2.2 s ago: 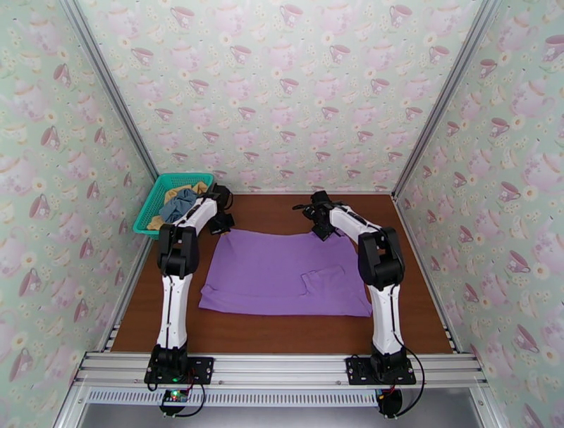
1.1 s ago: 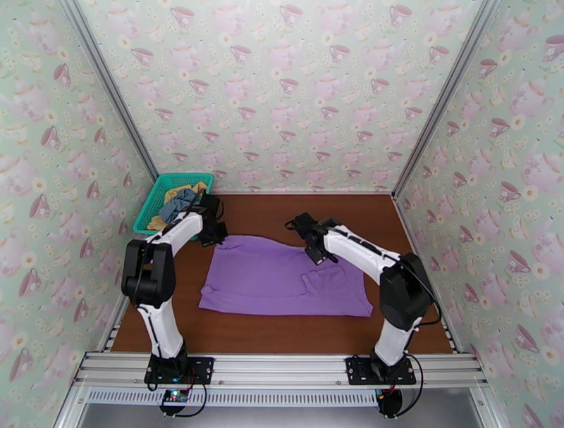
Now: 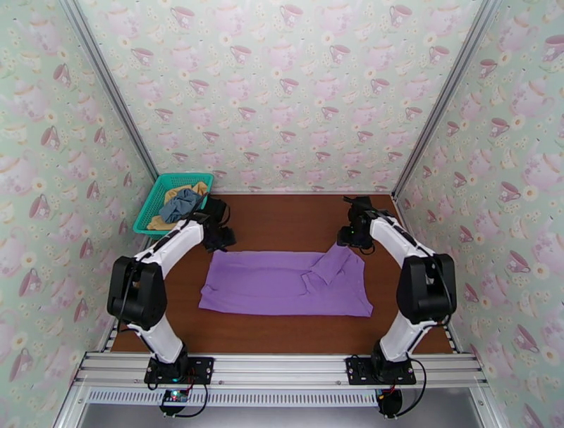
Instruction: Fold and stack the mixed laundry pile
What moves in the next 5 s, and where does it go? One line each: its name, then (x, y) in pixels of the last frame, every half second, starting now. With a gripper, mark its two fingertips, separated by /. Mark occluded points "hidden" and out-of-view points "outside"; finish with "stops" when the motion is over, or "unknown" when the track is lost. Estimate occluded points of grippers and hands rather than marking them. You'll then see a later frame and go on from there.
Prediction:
purple T-shirt: (286, 283) (286, 283) (286, 283) (289, 278) (293, 270) (298, 261) stops
left gripper: (227, 251)/(211, 251) (241, 249)/(226, 250) (246, 253)/(231, 254) (248, 251)/(233, 252) (251, 246)/(236, 247) (254, 241)/(239, 243) (248, 243)/(234, 244) (237, 248)/(224, 248) (233, 253)/(222, 252) stops
right gripper: (339, 244)/(342, 246) (338, 246)/(343, 249) (347, 261)/(351, 265) (352, 262)/(356, 265) (352, 246)/(356, 250) (352, 231)/(357, 234) (342, 233)/(348, 237) (325, 246)/(333, 252) (321, 249)/(329, 255) (326, 248)/(330, 251) (325, 249)/(329, 252)

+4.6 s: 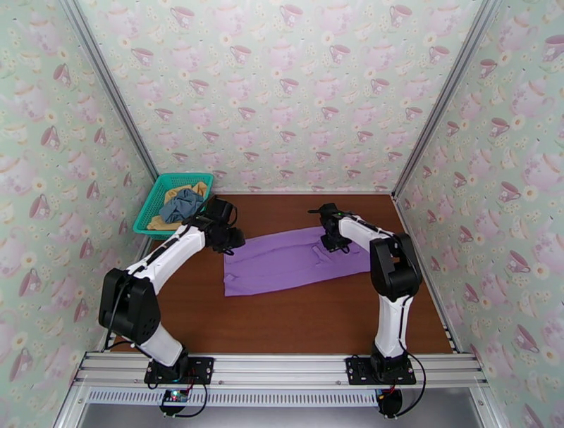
purple T-shirt: (300, 258) (300, 258) (300, 258) (300, 258) (300, 258) (300, 258) (300, 258) (299, 257) (299, 258) (309, 258) (316, 257)
left gripper: (233, 254)/(222, 253) (233, 254)/(222, 253) (233, 254)/(222, 253) (234, 254)/(223, 253) (231, 253)/(217, 255) (228, 252)/(212, 257) (230, 251)/(214, 256) (226, 252)/(221, 254) (229, 254)/(226, 256) (244, 246)/(241, 247) (275, 234)/(272, 235)
right gripper: (327, 247)/(330, 250) (325, 250)/(329, 252) (323, 253)/(327, 254) (323, 256)/(330, 258) (284, 271)/(292, 275) (242, 286)/(248, 293) (222, 291)/(229, 297) (222, 293)/(225, 296) (224, 297)/(227, 299) (245, 292)/(248, 294) (282, 283)/(285, 285)

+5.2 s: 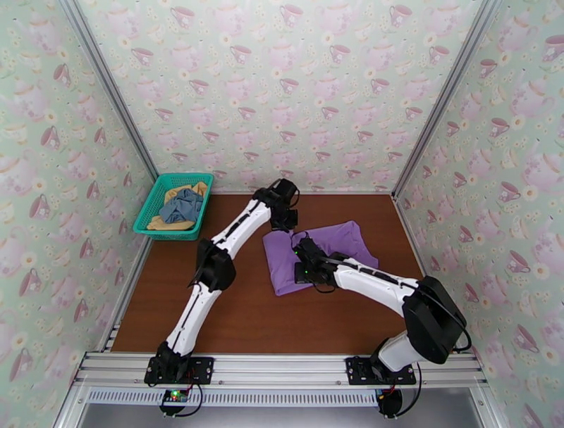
purple T-shirt: (317, 256) (318, 256) (319, 256) (320, 256) (318, 260) (309, 273) (309, 273) (309, 276) (280, 272) stops
left gripper: (290, 231)/(286, 231) (294, 234)/(285, 234) (292, 234)/(282, 232) (282, 237)/(274, 235) (275, 247)/(265, 247) (276, 232)/(265, 233) (260, 241)/(250, 238) (271, 250)/(261, 247) (271, 226)/(265, 230) (252, 233)/(242, 230) (237, 245)/(227, 241)
right gripper: (298, 281)/(300, 283) (308, 280)/(312, 283) (315, 275)/(320, 280) (314, 271)/(319, 277) (302, 278)/(308, 282) (283, 268)/(290, 272) (308, 238)/(314, 244) (313, 252)/(318, 257) (303, 255)/(308, 262) (309, 240)/(314, 245) (305, 238)/(310, 242)

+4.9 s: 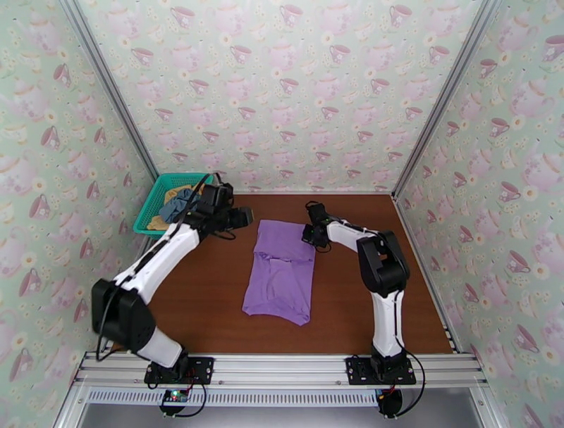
left gripper: (236, 236)/(227, 232) (238, 280)/(229, 274) (247, 305)/(239, 311) (259, 306)/(251, 315) (257, 311)/(243, 321) (253, 305)/(239, 314) (252, 303)/(238, 311) (260, 309)/(248, 317) (263, 309)/(256, 318) (263, 310)/(260, 316) (262, 312)/(253, 320)
right gripper: (304, 240)/(309, 244) (308, 232)/(313, 235) (313, 236)/(319, 250) (315, 268)/(325, 279) (321, 294)/(330, 304) (320, 303)/(328, 312) (319, 310)/(326, 318) (317, 308)/(324, 316) (316, 309)/(322, 316) (318, 306)/(321, 309) (318, 306)/(321, 309)

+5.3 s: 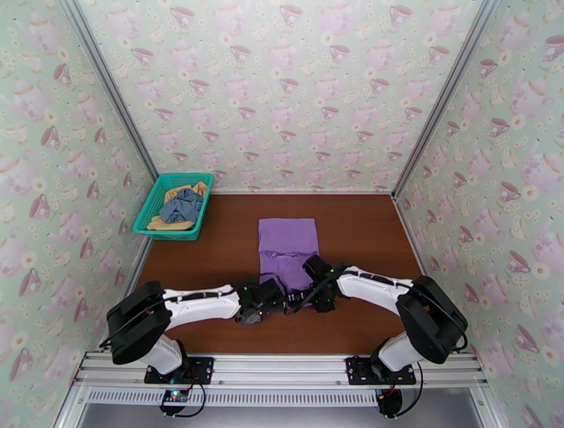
purple T-shirt: (290, 266) (290, 265) (290, 265) (289, 263) (287, 257) (287, 243) (287, 238) stops
left gripper: (262, 314)/(250, 322) (265, 317)/(252, 325) (268, 312)/(258, 319) (268, 310)/(263, 315) (263, 302)/(260, 304) (261, 263)/(259, 265) (264, 231)/(261, 232) (265, 224)/(260, 227) (258, 220)/(248, 224) (248, 225)/(239, 231) (263, 254)/(255, 262)
right gripper: (318, 306)/(321, 309) (316, 304)/(319, 306) (316, 302)/(318, 305) (316, 301)/(319, 303) (317, 295)/(320, 297) (318, 265)/(321, 268) (314, 232)/(317, 234) (313, 224)/(316, 228) (309, 220)/(315, 228) (305, 232)/(311, 243) (312, 253)/(317, 263)

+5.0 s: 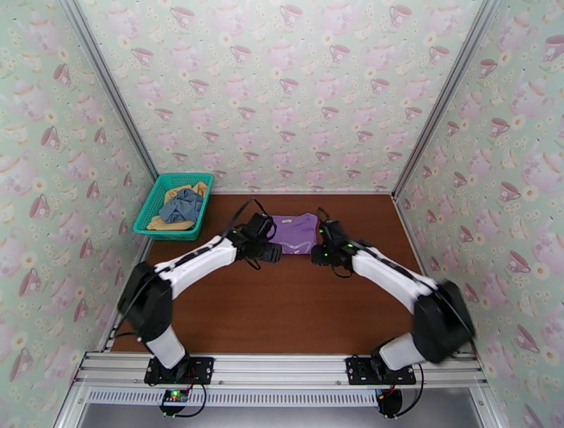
purple T-shirt: (287, 234) (287, 228) (287, 218) (289, 208) stops
blue garment: (182, 206) (182, 206) (182, 206) (182, 206) (182, 206) (182, 206) (182, 206) (182, 208) (180, 205) (183, 205) (233, 262)
left gripper: (264, 256)/(256, 264) (265, 245)/(259, 251) (266, 231)/(262, 236) (265, 222)/(260, 227) (247, 203)/(240, 205) (217, 196)/(208, 198) (188, 207)/(175, 209) (182, 210)/(178, 211) (177, 201)/(174, 202) (180, 175)/(178, 179) (229, 229)/(227, 232)
right gripper: (313, 255)/(317, 264) (305, 244)/(310, 250) (301, 231)/(305, 236) (300, 222)/(305, 227) (304, 224)/(308, 230) (305, 238)/(309, 246) (302, 256)/(305, 268) (301, 260)/(304, 271) (300, 258)/(302, 269) (308, 257)/(311, 269) (313, 268)/(316, 280)

